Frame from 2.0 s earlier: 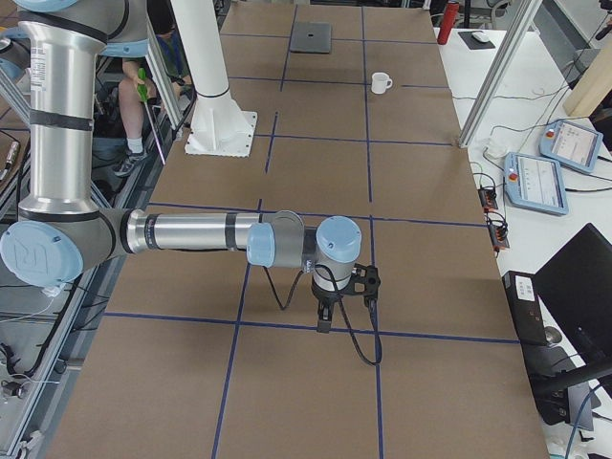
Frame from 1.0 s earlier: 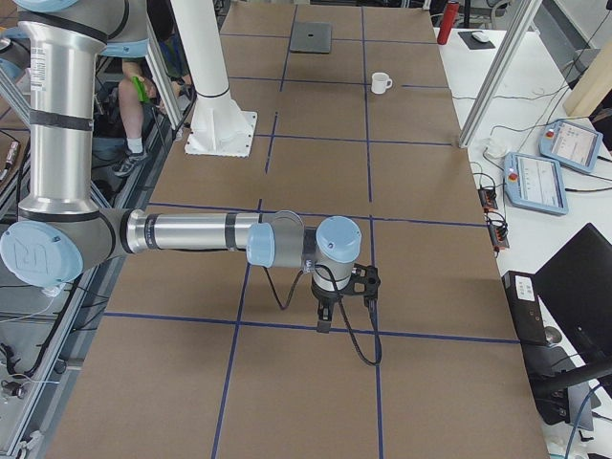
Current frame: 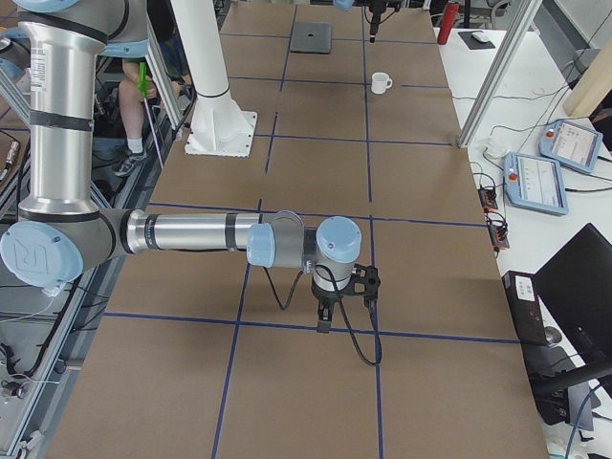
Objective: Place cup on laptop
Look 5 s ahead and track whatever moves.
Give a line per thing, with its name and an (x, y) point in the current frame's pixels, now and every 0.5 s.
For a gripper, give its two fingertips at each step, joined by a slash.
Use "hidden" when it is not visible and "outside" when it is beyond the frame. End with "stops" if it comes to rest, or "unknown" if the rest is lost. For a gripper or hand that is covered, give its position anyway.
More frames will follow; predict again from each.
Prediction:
white cup: (381, 83) (381, 83) (381, 83) (381, 83) (379, 74) (376, 60) (370, 45) (343, 28) (321, 15) (316, 19) (313, 22)
right gripper: (372, 42)/(372, 40) (386, 61)/(386, 58) (395, 77)/(395, 74) (391, 86)/(391, 83) (387, 80)/(387, 77) (385, 65)/(385, 63) (379, 51)/(379, 49) (353, 35)/(353, 33) (330, 22)/(330, 20) (325, 25)/(325, 23) (322, 27)/(322, 25)

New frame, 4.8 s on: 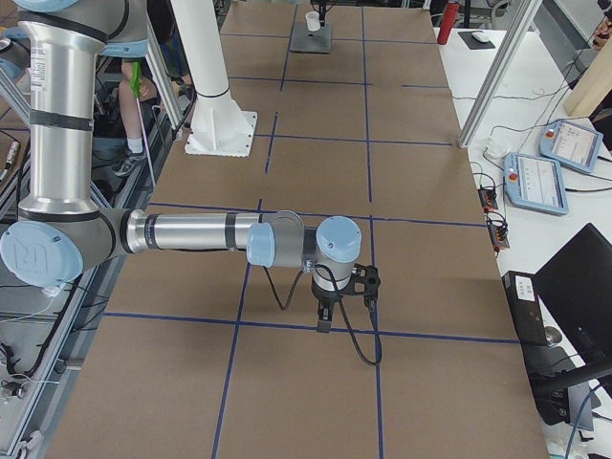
right gripper: (322, 27)/(322, 25) (322, 28)/(322, 26) (322, 29)/(322, 27) (321, 30)/(321, 29) (320, 32)/(320, 30) (324, 32)/(324, 30) (331, 24)/(331, 21) (339, 9)/(339, 7) outside outside outside

